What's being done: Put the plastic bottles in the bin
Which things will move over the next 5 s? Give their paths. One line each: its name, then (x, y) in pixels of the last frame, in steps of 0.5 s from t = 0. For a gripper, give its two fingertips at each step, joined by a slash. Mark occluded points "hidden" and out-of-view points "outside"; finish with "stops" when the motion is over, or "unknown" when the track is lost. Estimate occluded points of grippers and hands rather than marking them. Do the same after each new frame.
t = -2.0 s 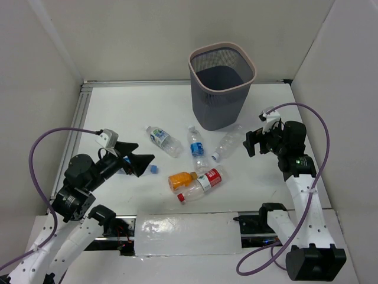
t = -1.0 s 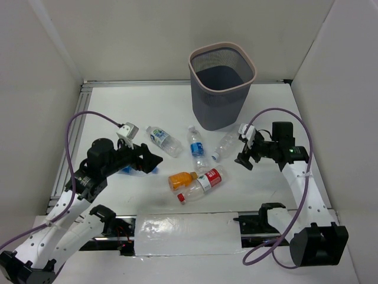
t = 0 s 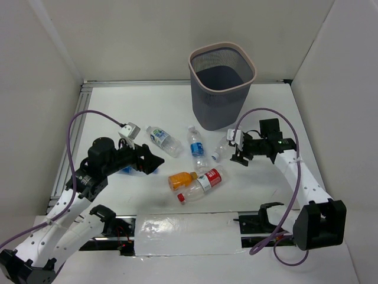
clear unlabeled bottle: (229, 143) (229, 143) hidden hidden (225, 141) (214, 116) (215, 94) (220, 64) hidden hidden hidden
robot's left gripper: (150, 151)/(164, 159) (151, 152)/(165, 160) (152, 153)/(166, 161) (152, 153)/(166, 161) (153, 154)/(167, 162) (154, 154)/(168, 162) (156, 155)/(168, 164) (159, 152)/(171, 161) (182, 155)/(194, 168) (198, 172)/(210, 189) (198, 172)/(210, 188)
robot's right gripper: (230, 159)/(232, 144) (224, 163)/(222, 144) (227, 159)/(220, 142) (230, 156)/(223, 146) (225, 149)/(220, 136) (204, 132)/(200, 114) (207, 103)/(209, 83) (210, 71)/(216, 56) (220, 69)/(233, 52) (240, 89)/(245, 85) (236, 106)/(244, 97)

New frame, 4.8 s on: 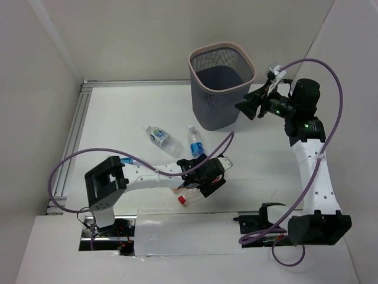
red-label bottle with red cap: (202, 184) (202, 184) (206, 174) (198, 118) (205, 62) (215, 45) (219, 75) hidden hidden hidden hidden
robot's left gripper: (196, 171)/(208, 188) (201, 178)/(208, 187) (210, 175)/(216, 183) (192, 107)/(202, 112) (200, 45)/(210, 47) (214, 45)/(223, 45) (210, 51)/(229, 54) (196, 58)/(220, 64) (170, 112)/(192, 122) (163, 147)/(181, 160) (166, 152)/(184, 166)
robot's right gripper: (235, 104)/(244, 96) (236, 107)/(244, 98) (249, 102)/(256, 97) (251, 104)/(255, 102) (237, 121)/(239, 119) (228, 128)/(229, 126) (226, 133)/(234, 123) (221, 132)/(229, 121) (191, 150)/(200, 139) (193, 150)/(207, 140) (192, 152)/(204, 145)

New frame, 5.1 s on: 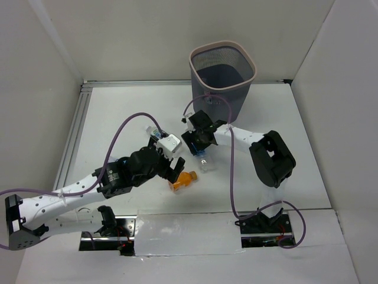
blue-label bottle with white cap: (198, 150) (192, 147) (205, 108) (220, 59) (222, 66) (220, 92) stops
small orange bottle: (182, 180) (182, 180) (182, 180) (182, 180) (182, 180) (182, 180) (182, 180) (182, 180) (206, 135) (208, 82) (218, 63)
robot's left gripper: (166, 152)/(183, 166) (165, 151)/(182, 166) (166, 152)/(182, 169) (173, 158)/(187, 175) (174, 162)/(187, 178) (177, 164)/(189, 181) (179, 168)/(190, 184) (180, 171)/(188, 183) (200, 132)/(212, 143) (198, 71)/(215, 77) (209, 57)/(225, 58)
robot's right gripper: (193, 152)/(203, 145) (186, 157)/(193, 147) (190, 122)/(199, 110) (212, 64)/(228, 56) (218, 48)/(232, 43) (218, 54)/(239, 48) (223, 95)/(240, 82) (224, 112)/(238, 98) (245, 106)/(245, 106) (244, 111)/(244, 111) (239, 116)/(239, 116)

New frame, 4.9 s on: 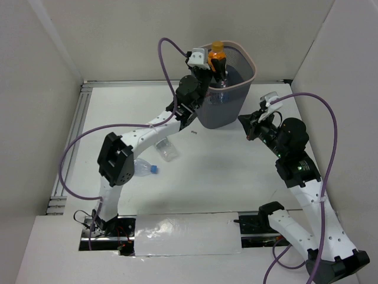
small orange bottle: (217, 58) (230, 96) (230, 97) (229, 98) (229, 98) (229, 98) (229, 98) hidden (229, 98) hidden (234, 98)
green-and-blue-label bottle: (161, 142) (161, 142) (161, 142) (161, 142) (157, 143) (153, 142) (152, 126) (189, 80) (215, 60) (215, 85) (214, 91)
robot's left gripper: (208, 56)/(224, 57) (205, 54)/(227, 56) (160, 99)/(182, 103) (121, 148)/(140, 149) (128, 154)/(147, 155) (129, 155)/(149, 156) (130, 155)/(150, 156) (132, 157)/(152, 155) (131, 164)/(150, 156) (129, 165)/(146, 153) (130, 169)/(145, 155)
robot's right gripper: (239, 116)/(239, 116) (226, 125)/(245, 114) (201, 131)/(211, 120) (166, 149)/(178, 135) (159, 148)/(171, 136) (159, 153)/(169, 143) (162, 150)/(169, 141) (196, 94)/(208, 83) (217, 79)/(231, 73) (220, 77)/(240, 68) (228, 107)/(233, 101)

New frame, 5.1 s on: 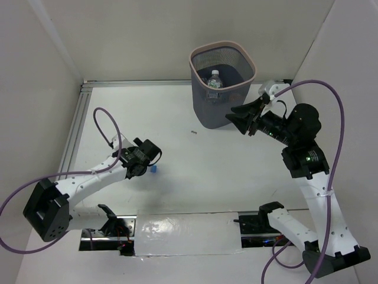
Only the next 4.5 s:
blue-label bottle with blue cap: (132, 166) (131, 165) (129, 165) (136, 157) (164, 124) (200, 69) (214, 44) (233, 72) (229, 78) (228, 79)
robot's left gripper: (130, 168)/(145, 154) (132, 169)/(145, 154) (134, 172)/(145, 160) (143, 169)/(150, 163) (174, 143)/(185, 141) (207, 81)/(219, 83) (216, 60)/(226, 63) (215, 64)/(236, 70) (209, 67)/(232, 76) (168, 139)/(186, 153)
robot's right gripper: (226, 114)/(231, 108) (225, 126)/(230, 119) (225, 128)/(230, 121) (227, 128)/(231, 123) (239, 125)/(239, 125) (245, 127)/(245, 127) (247, 130)/(247, 130) (239, 138)/(253, 128) (234, 137)/(254, 125) (236, 134)/(257, 127)

